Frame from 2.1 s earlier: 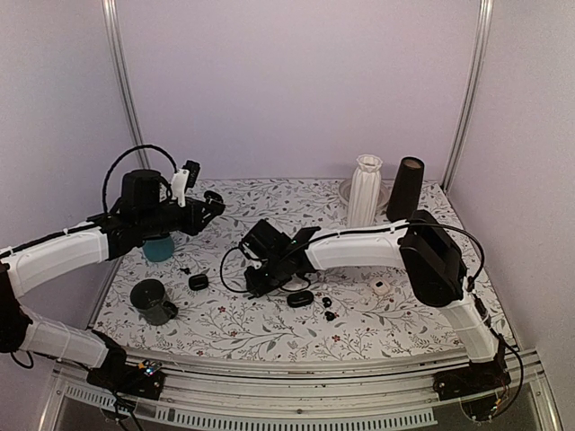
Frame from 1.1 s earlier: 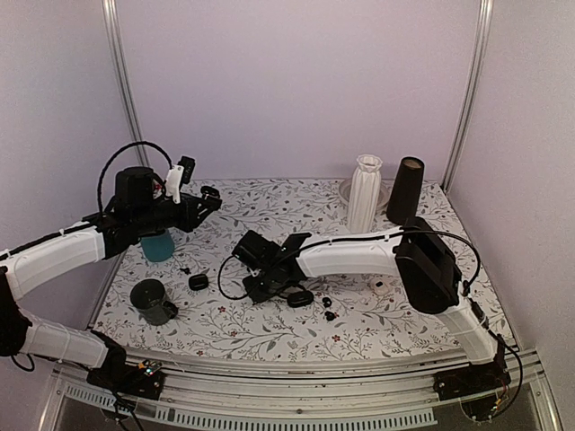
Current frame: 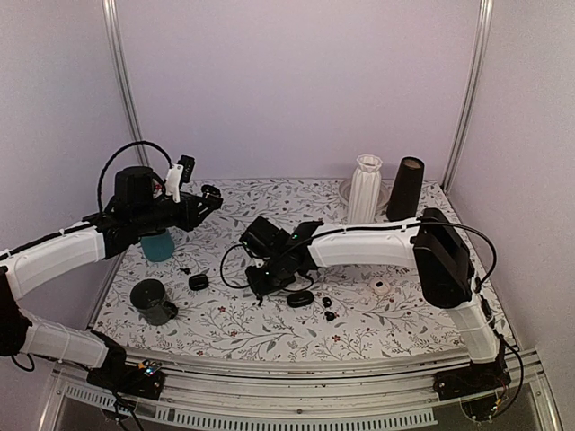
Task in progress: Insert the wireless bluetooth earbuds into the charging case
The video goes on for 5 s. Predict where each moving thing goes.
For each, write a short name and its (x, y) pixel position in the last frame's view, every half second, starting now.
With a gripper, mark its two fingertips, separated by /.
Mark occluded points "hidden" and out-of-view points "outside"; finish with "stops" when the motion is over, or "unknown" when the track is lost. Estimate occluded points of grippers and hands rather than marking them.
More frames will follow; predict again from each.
round black charging case: (212, 197) (212, 197) (212, 197) (212, 196) (216, 199) (231, 209) (258, 216) (276, 216) (281, 215) stops
robot's left gripper: (210, 202)/(215, 204) (210, 202)/(215, 204) (210, 202)/(215, 204) (210, 202)/(215, 203) (212, 203)/(217, 204) (226, 213)/(229, 214) (258, 224)/(260, 227) (277, 226)/(278, 229) (285, 224)/(285, 226) (286, 220)/(287, 222) (286, 219)/(287, 221)
robot's right gripper: (255, 288)/(264, 285) (254, 294)/(264, 291) (260, 295)/(269, 291) (263, 295)/(267, 293) (264, 296)/(268, 295) (273, 259)/(277, 258) (278, 209)/(282, 208) (280, 195)/(284, 194) (279, 191)/(283, 191) stops

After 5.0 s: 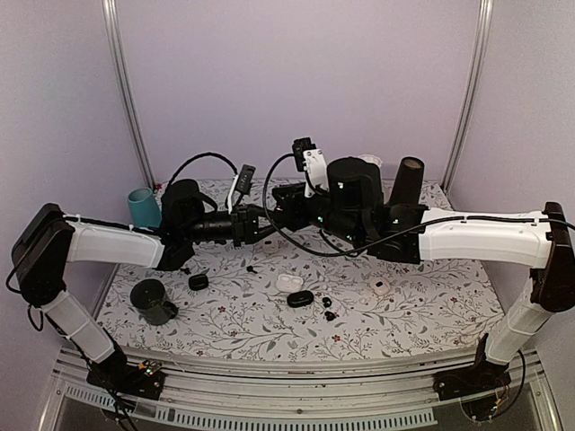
round black charging case: (281, 214) (281, 211) (280, 208) (279, 206) (279, 206) (279, 205) (279, 203) (279, 201) (279, 201) (280, 197) (279, 193)
robot's left gripper: (286, 219)/(287, 221) (285, 216)/(286, 218) (285, 212)/(285, 214) (282, 209)/(283, 211) (281, 208)/(282, 211) (280, 207)/(282, 210) (280, 202)/(282, 205) (280, 202)/(282, 206) (279, 203)/(282, 206) (279, 198)/(282, 202) (279, 196)/(282, 200)
robot's right gripper: (275, 191)/(279, 190) (274, 191)/(278, 190) (272, 189)/(276, 188) (270, 188)/(273, 187) (268, 187)/(272, 187) (268, 188)/(273, 187) (266, 189)/(272, 188) (266, 192)/(272, 190) (263, 195)/(274, 192) (262, 195)/(276, 191) (271, 184)/(286, 182)

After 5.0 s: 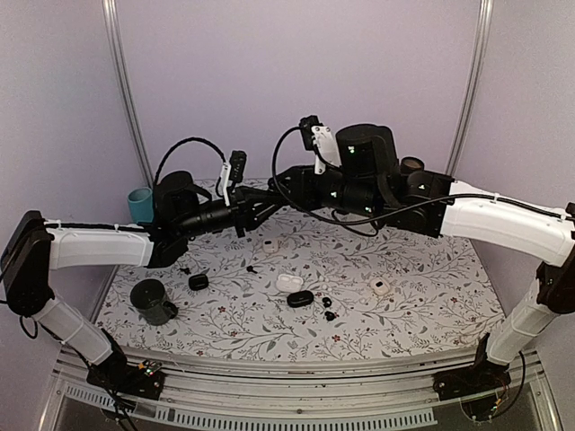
round black charging case: (279, 192) (280, 194) (281, 194) (282, 195) (282, 196) (283, 196) (283, 196) (283, 194) (283, 195) (282, 199) (281, 204)
robot's left gripper: (279, 196)/(282, 200) (279, 200)/(282, 204) (279, 201)/(282, 205) (281, 201)/(284, 206) (281, 203)/(284, 208) (281, 203)/(284, 208) (282, 203)/(284, 208) (282, 201)/(284, 206) (282, 199)/(285, 205) (281, 209)/(281, 215) (280, 210)/(279, 217)
robot's right gripper: (275, 180)/(289, 179) (275, 175)/(285, 174) (273, 191)/(302, 187) (272, 193)/(305, 190) (272, 191)/(304, 191) (274, 194)/(306, 193) (277, 196)/(308, 195) (279, 194)/(310, 194) (287, 191)/(316, 191) (301, 176)/(315, 177) (293, 195)/(292, 195)

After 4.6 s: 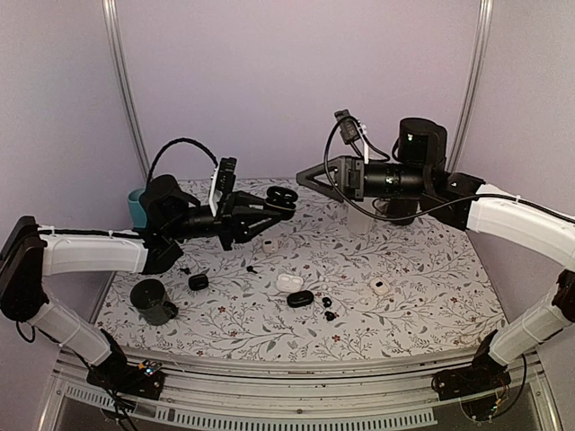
round black charging case: (281, 201) (281, 205) (281, 206) (282, 203) (284, 198) (285, 195) (285, 194) (286, 195) (304, 198) (333, 212) (362, 227)
robot's left gripper: (280, 209)/(280, 216) (280, 209)/(279, 217) (279, 208)/(278, 214) (283, 206)/(282, 210) (284, 201)/(283, 204) (285, 199)/(284, 201) (285, 199)/(284, 201) (286, 198)/(285, 203) (277, 198)/(280, 210) (253, 188)/(266, 196) (228, 201)/(243, 196)
robot's right gripper: (298, 179)/(306, 179) (292, 199)/(289, 198) (288, 198)/(287, 196) (292, 198)/(299, 194) (291, 191)/(297, 189) (289, 195)/(293, 194) (287, 199)/(290, 198) (288, 198)/(290, 197) (306, 199)/(308, 200) (336, 215)/(339, 216) (366, 229)/(369, 231)

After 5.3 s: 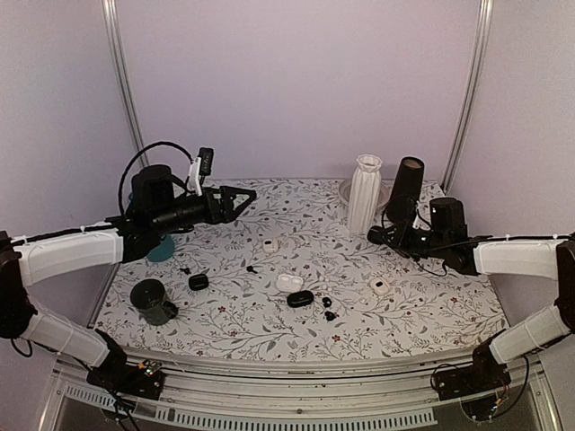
round black charging case: (377, 235) (386, 244) (383, 246) (382, 243) (383, 243) (383, 243) (383, 243) hidden hidden hidden hidden
robot's left gripper: (236, 195)/(255, 195) (242, 192)/(264, 197) (229, 191)/(252, 196) (233, 192)/(253, 199) (236, 196)/(256, 203) (240, 197)/(259, 204) (244, 199)/(262, 206) (245, 202)/(262, 207) (244, 204)/(263, 207) (242, 208)/(261, 210) (233, 212)/(254, 213)
robot's right gripper: (378, 235)/(382, 238) (389, 243)/(392, 246) (384, 244)/(387, 247) (382, 240)/(388, 246) (384, 236)/(399, 248) (391, 231)/(413, 246) (386, 223)/(411, 236) (360, 234)/(388, 243) (334, 274)/(360, 275) (305, 294)/(327, 289) (285, 286)/(308, 281)

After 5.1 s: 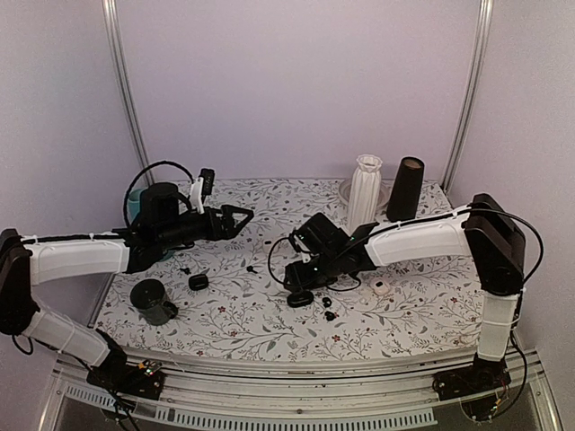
white charging case: (289, 283) (289, 283) (289, 284) (286, 286) (285, 288) (283, 288) (283, 266) (286, 240) (290, 239) (289, 242) (287, 242)
robot's left gripper: (231, 214)/(252, 214) (232, 230)/(251, 228) (242, 256)/(257, 253) (250, 278)/(259, 275) (252, 286)/(261, 284) (254, 286)/(262, 284) (259, 274)/(269, 274) (262, 243)/(268, 250) (274, 238)/(274, 244) (277, 243)/(276, 248) (278, 244)/(277, 247)
robot's right gripper: (286, 284)/(306, 280) (294, 278)/(310, 277) (291, 280)/(307, 278) (288, 286)/(300, 284) (287, 290)/(295, 289) (290, 289)/(292, 289) (289, 263)/(290, 262) (295, 243)/(296, 242) (295, 236)/(296, 235) (296, 240)/(297, 239) (294, 241)/(295, 239)

